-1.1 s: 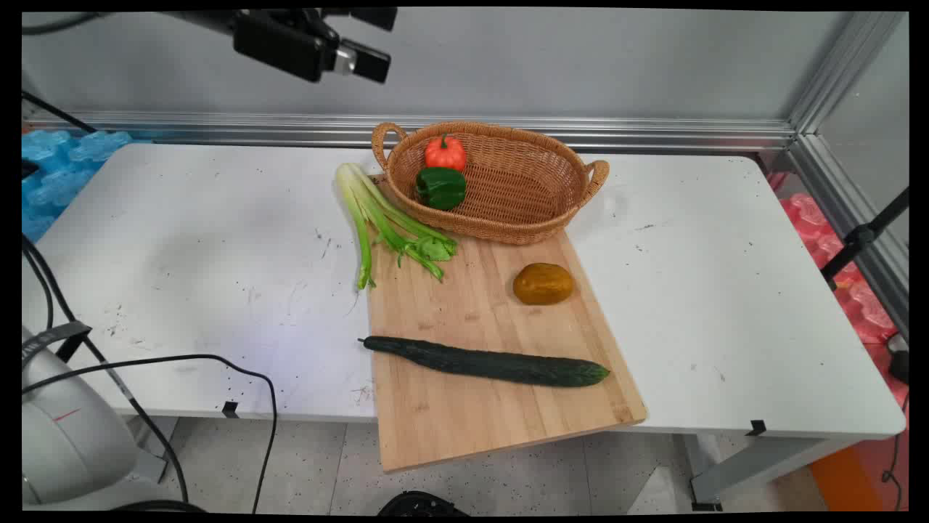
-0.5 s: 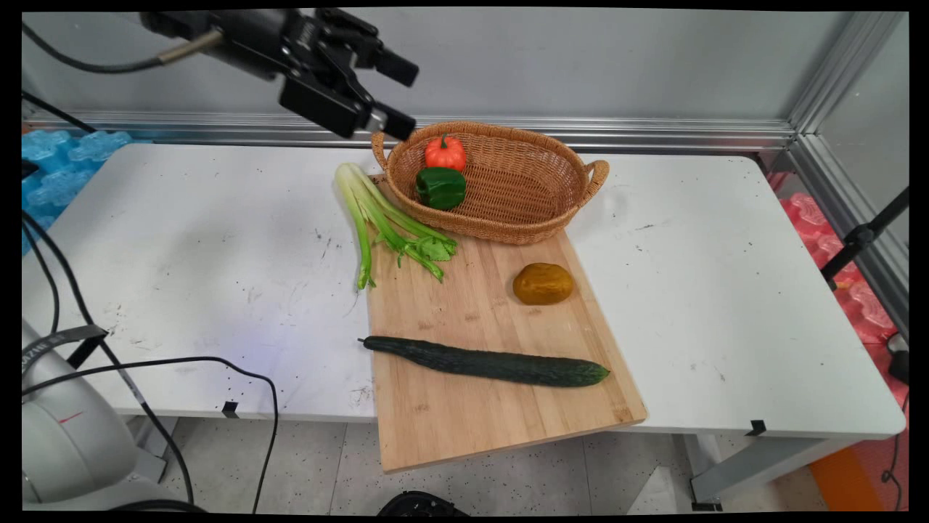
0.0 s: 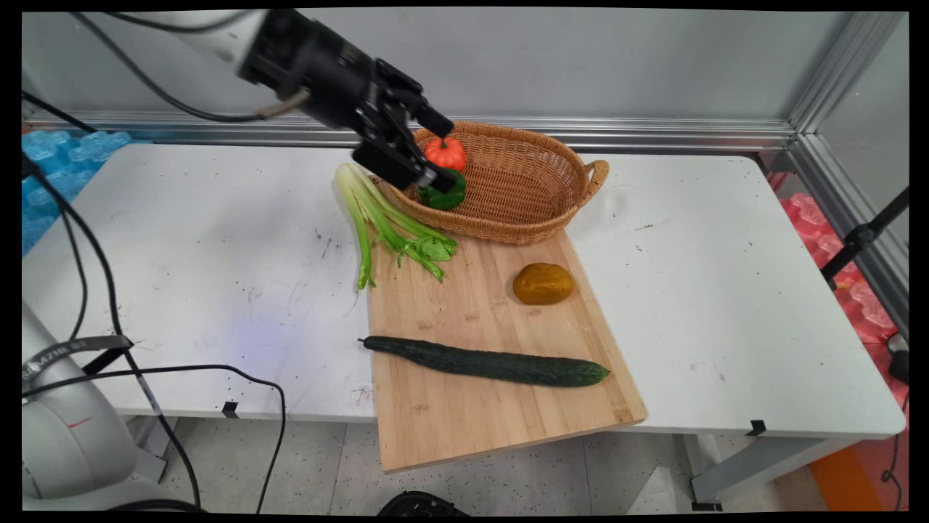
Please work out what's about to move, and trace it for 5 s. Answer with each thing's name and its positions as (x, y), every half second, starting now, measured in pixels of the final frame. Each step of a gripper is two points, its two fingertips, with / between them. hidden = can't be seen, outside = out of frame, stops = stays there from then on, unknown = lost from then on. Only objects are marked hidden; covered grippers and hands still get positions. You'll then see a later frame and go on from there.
yellow-brown potato: (543, 283) (543, 283) (543, 283) (543, 283) (543, 283) (543, 283) (546, 283) (546, 277) (537, 248) (507, 199) (485, 162)
black robot gripper: (451, 185)/(450, 129) (477, 217)/(474, 163) (503, 250)/(498, 197) (524, 279)/(518, 228) (536, 297)/(529, 247) (543, 306)/(537, 258) (546, 300)/(540, 262) (546, 291)/(539, 258) (536, 262)/(528, 228) (506, 214)/(500, 181) (489, 174)/(481, 148)

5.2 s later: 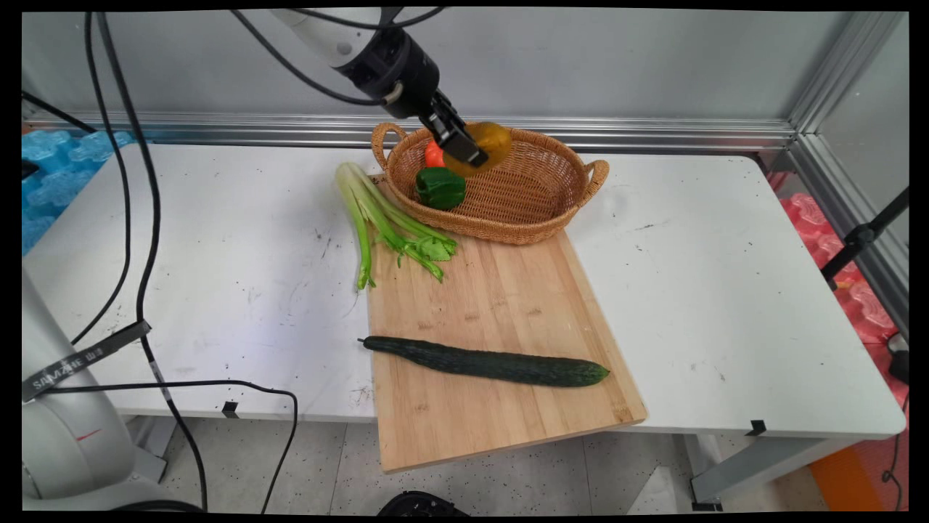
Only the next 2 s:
yellow-brown potato: (478, 148) (484, 142) (491, 159) (495, 180) (496, 196)
black robot gripper: (483, 160)/(475, 137) (491, 152)/(481, 132) (498, 169)/(489, 149) (503, 189)/(495, 169) (504, 206)/(496, 185)

